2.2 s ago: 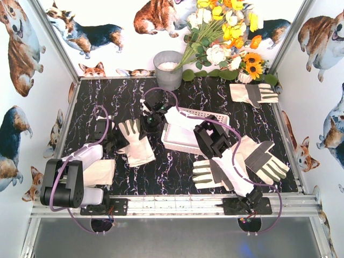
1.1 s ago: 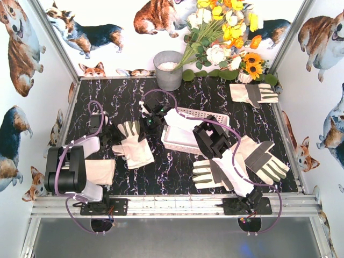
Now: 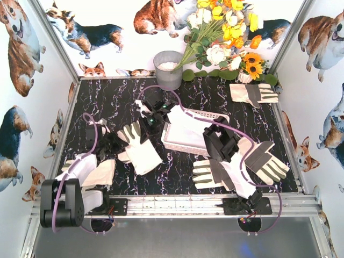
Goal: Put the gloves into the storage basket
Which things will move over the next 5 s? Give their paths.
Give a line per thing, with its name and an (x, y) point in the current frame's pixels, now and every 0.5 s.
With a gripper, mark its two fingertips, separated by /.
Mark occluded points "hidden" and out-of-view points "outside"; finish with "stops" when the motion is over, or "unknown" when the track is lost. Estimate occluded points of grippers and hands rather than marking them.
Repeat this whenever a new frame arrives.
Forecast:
cream glove with green finger stripes: (139, 149) (146, 148) (154, 146) (162, 144) (165, 144) (169, 143) (182, 140) (197, 134) (200, 133) stops
robot's left gripper: (128, 144)/(128, 144) (128, 149)/(135, 143) (136, 145)/(141, 139) (149, 139)/(153, 137) (151, 135)/(153, 134) (154, 134)/(156, 133) (166, 133)/(166, 133) (181, 128)/(181, 128) (189, 124)/(189, 124) (188, 129)/(188, 129) (184, 134)/(187, 132)
robot's right gripper: (142, 142)/(142, 142) (157, 149)/(157, 149) (164, 142)/(164, 142) (163, 139)/(163, 139) (167, 138)/(167, 138) (170, 137)/(170, 137) (184, 134)/(184, 134) (197, 123)/(197, 123) (202, 119)/(202, 119) (201, 123)/(201, 123) (198, 126)/(198, 125)

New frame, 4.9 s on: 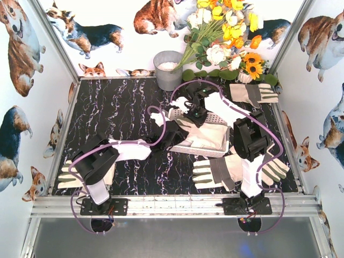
cream glove with green finger stripes: (201, 134) (199, 134) (196, 137) (195, 138) (194, 137) (194, 137) (194, 137) (193, 137) (188, 138) (186, 134) (183, 130)
white perforated storage basket: (199, 132) (197, 133) (196, 136) (194, 136) (193, 135) (193, 135) (193, 135) (192, 136) (188, 136) (186, 133) (183, 128)
robot's left gripper: (185, 134)/(187, 133) (168, 131)/(176, 128) (153, 141)/(163, 137) (157, 146)/(164, 143) (157, 145)/(164, 142) (156, 143)/(164, 140) (160, 143)/(166, 141) (160, 142)/(165, 141) (158, 140)/(162, 139) (156, 135)/(159, 135) (156, 126)/(158, 126)
robot's right gripper: (198, 126)/(198, 126) (196, 125)/(196, 125) (194, 131)/(194, 131) (190, 133)/(192, 127) (187, 124)/(190, 118) (187, 126)/(192, 121) (183, 122)/(188, 118) (179, 126)/(184, 122) (173, 128)/(176, 126) (171, 127)/(173, 124) (167, 120)/(169, 118)

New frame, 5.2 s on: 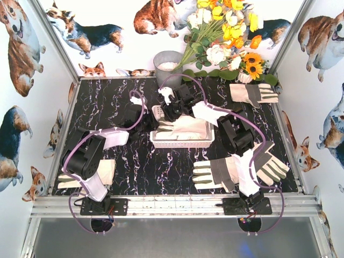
cream glove with grey band: (88, 173) (88, 173) (88, 173) (88, 173) (88, 173) (88, 173) (88, 173) (88, 173) (94, 169) (117, 142) (120, 144)
robot's left gripper: (154, 124)/(159, 124) (141, 116)/(156, 114) (100, 152)/(114, 139) (91, 170)/(101, 155) (94, 162)/(102, 154) (105, 154)/(105, 154) (109, 157)/(111, 155) (110, 163)/(114, 160) (115, 160)/(115, 160) (123, 121)/(123, 121) (114, 148)/(114, 148)
robot's right gripper: (165, 118)/(168, 114) (167, 113)/(174, 105) (186, 100)/(199, 96) (199, 104)/(214, 102) (196, 109)/(209, 107) (196, 112)/(209, 111) (195, 115)/(208, 115) (193, 116)/(206, 116) (193, 117)/(205, 117) (191, 118)/(204, 119) (191, 118)/(203, 119)

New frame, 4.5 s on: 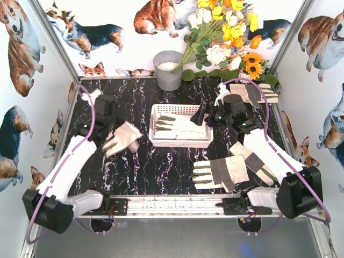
cream glove with grey band: (119, 138) (121, 144) (120, 151) (116, 153) (113, 155) (111, 156) (110, 154) (113, 150) (116, 151) stops
robot's left gripper: (123, 118)/(123, 118) (114, 151)/(114, 151) (107, 169)/(107, 169) (101, 171)/(101, 170) (98, 162)/(109, 150) (114, 144)/(121, 141) (114, 141)/(118, 140) (118, 136)/(118, 136) (117, 136)/(128, 132) (119, 150)/(128, 145) (115, 144)/(125, 138)
robot's right gripper: (191, 118)/(204, 119) (191, 118)/(203, 119) (190, 118)/(203, 119) (199, 128)/(213, 130) (203, 138)/(217, 142) (198, 141)/(211, 145) (196, 141)/(209, 145) (196, 141)/(209, 145) (197, 141)/(210, 145) (203, 147)/(213, 150) (196, 162)/(208, 160)

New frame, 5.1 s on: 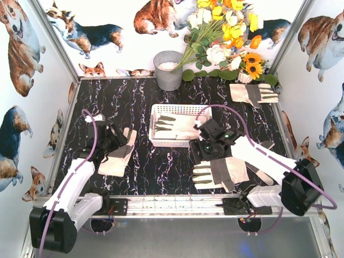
cream glove with grey band: (221, 173) (221, 173) (221, 173) (207, 170) (191, 168) (191, 168) (196, 168) (196, 168) (182, 175) (176, 171) (177, 167)
robot's left gripper: (115, 145)/(126, 139) (114, 146)/(125, 140) (112, 147)/(124, 141) (113, 148)/(125, 142) (127, 144)/(137, 140) (157, 163)/(165, 162) (169, 172)/(175, 172) (178, 175)/(178, 175) (163, 176)/(163, 176) (155, 169)/(155, 169) (157, 167)/(157, 167)
robot's right gripper: (194, 163)/(207, 159) (193, 169)/(201, 158) (196, 171)/(201, 159) (191, 161)/(191, 161) (176, 149)/(176, 149) (191, 142)/(191, 142) (197, 142)/(197, 142) (198, 143)/(198, 143) (191, 154)/(191, 154) (191, 152)/(191, 152) (192, 149)/(192, 149)

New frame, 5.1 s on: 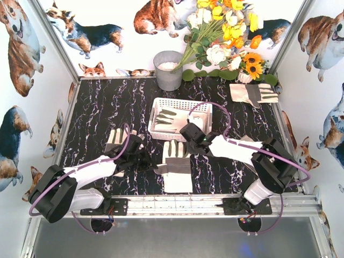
cream glove with grey band: (117, 152) (117, 152) (117, 152) (117, 152) (122, 145) (134, 127) (155, 113) (165, 110) (180, 118) (194, 136) (184, 159)
robot's left gripper: (157, 167)/(157, 167) (150, 161)/(159, 158) (123, 141)/(141, 138) (123, 152)/(136, 151) (125, 148)/(125, 148) (130, 119)/(130, 119) (150, 105)/(150, 105) (159, 101)/(159, 101) (179, 115)/(179, 115) (191, 140)/(191, 140) (175, 163)/(175, 163)
robot's right gripper: (191, 148)/(191, 148) (188, 147)/(195, 146) (189, 137)/(203, 133) (197, 126)/(211, 125) (195, 128)/(209, 128) (180, 124)/(191, 124) (162, 137)/(173, 131) (172, 129)/(173, 128) (197, 131)/(197, 131) (204, 149)/(204, 149) (187, 177)/(190, 174)

